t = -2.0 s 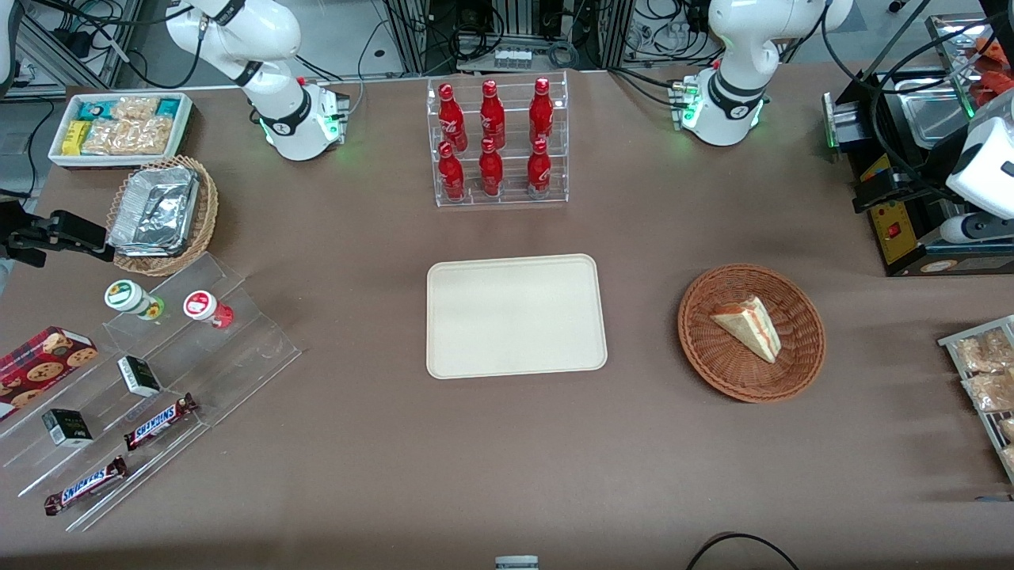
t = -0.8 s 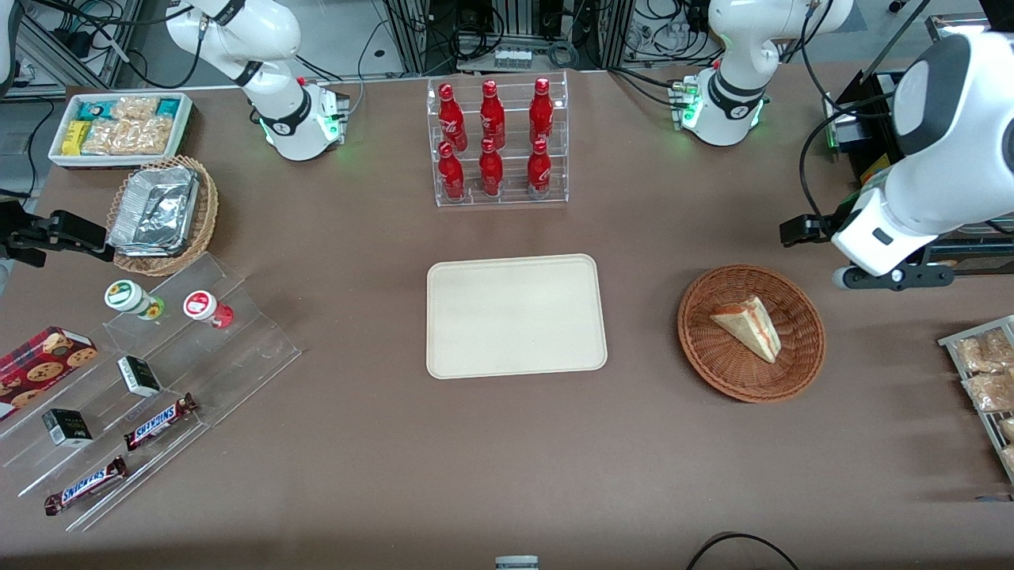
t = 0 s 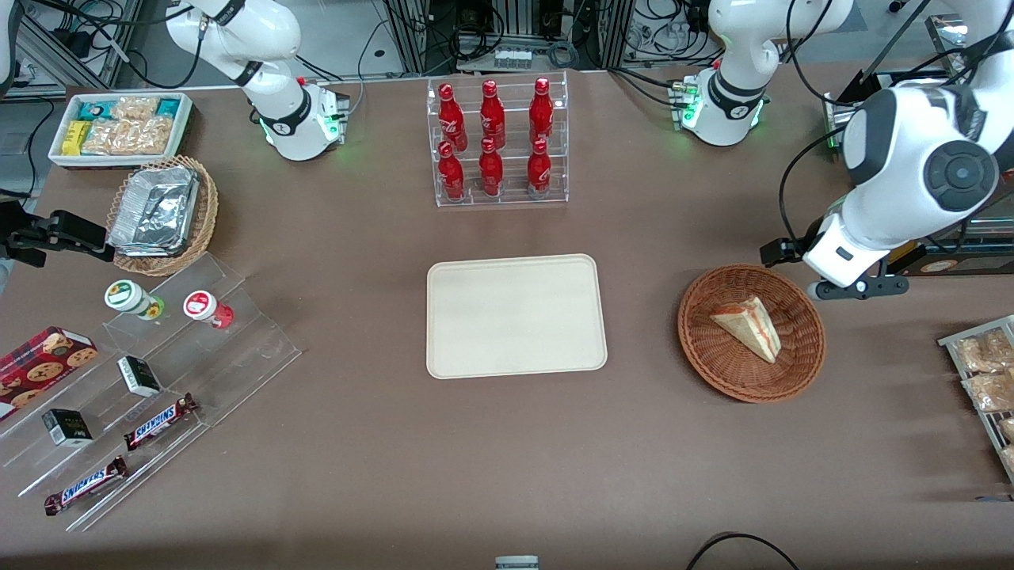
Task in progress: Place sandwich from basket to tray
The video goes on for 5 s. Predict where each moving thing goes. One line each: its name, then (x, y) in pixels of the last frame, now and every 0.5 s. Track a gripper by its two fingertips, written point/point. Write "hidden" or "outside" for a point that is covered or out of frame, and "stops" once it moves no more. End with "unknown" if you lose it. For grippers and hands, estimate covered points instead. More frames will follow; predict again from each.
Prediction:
triangular sandwich: (749, 326) (749, 326) (749, 326) (749, 326) (749, 326) (749, 326) (749, 326) (747, 317) (744, 304) (741, 291) (690, 276)
gripper: (769, 262)/(820, 258) (757, 277)/(802, 264) (752, 308)/(786, 282) (750, 323)/(780, 293) (743, 328)/(771, 299) (737, 327)/(765, 298) (737, 322)/(756, 301) (742, 317)/(749, 308) (746, 307)/(750, 303) (734, 275)/(740, 270) (684, 253)/(691, 250)

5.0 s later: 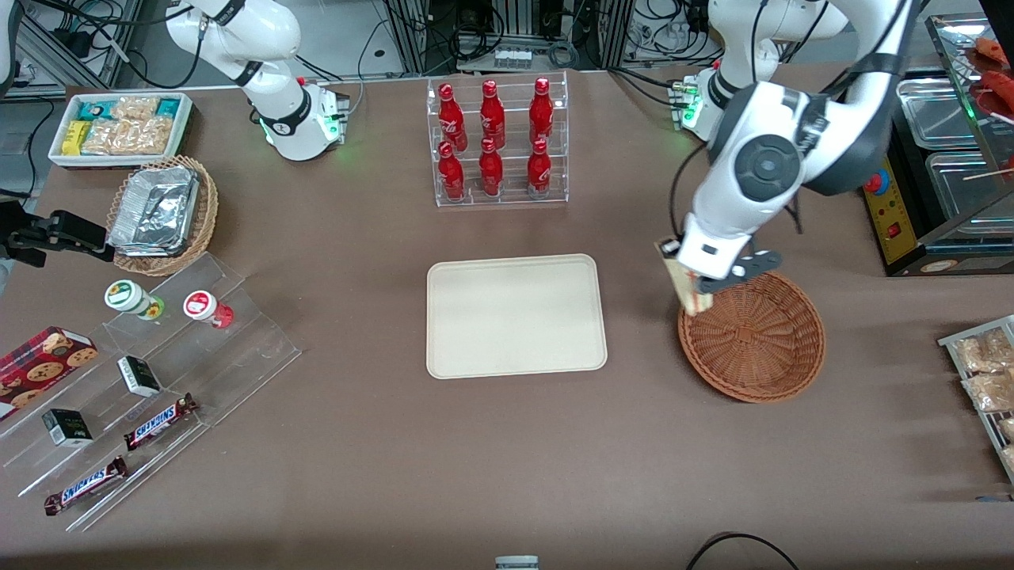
triangular sandwich: (689, 275) (633, 282) (577, 289) (533, 297) (527, 306) (519, 307) stops
gripper: (683, 253)/(691, 250) (612, 240)/(619, 239) (551, 254)/(559, 253) (523, 272)/(531, 272) (521, 287)/(528, 286) (513, 283)/(519, 283) (510, 286)/(517, 285) (511, 290)/(518, 289) (502, 293)/(526, 288) (492, 294)/(533, 286) (492, 290)/(535, 280)

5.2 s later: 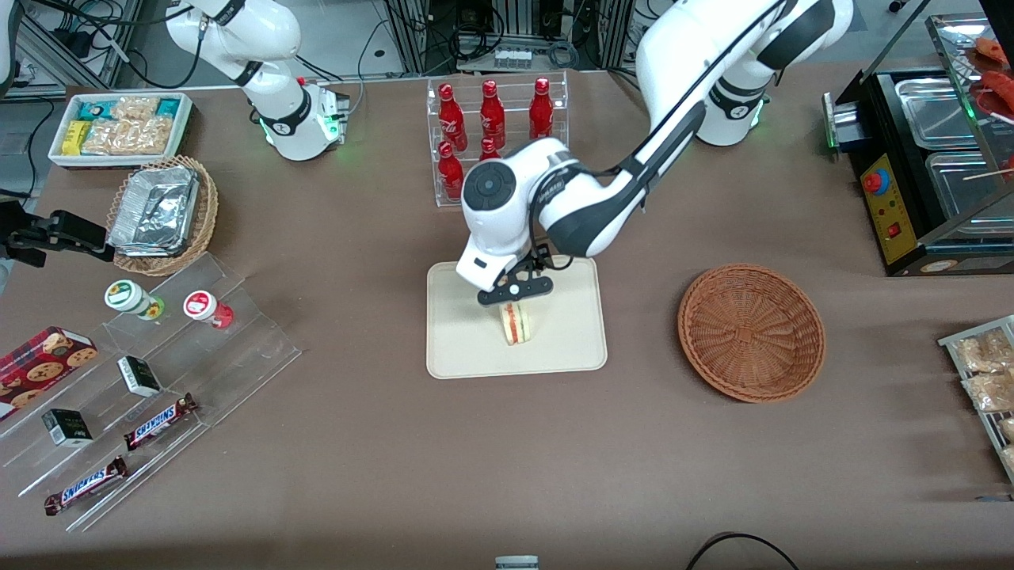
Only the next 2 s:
gripper: (492, 284)/(536, 275) (507, 274)/(555, 271) (556, 279)/(608, 279) (619, 274)/(674, 278) (655, 262)/(712, 264)

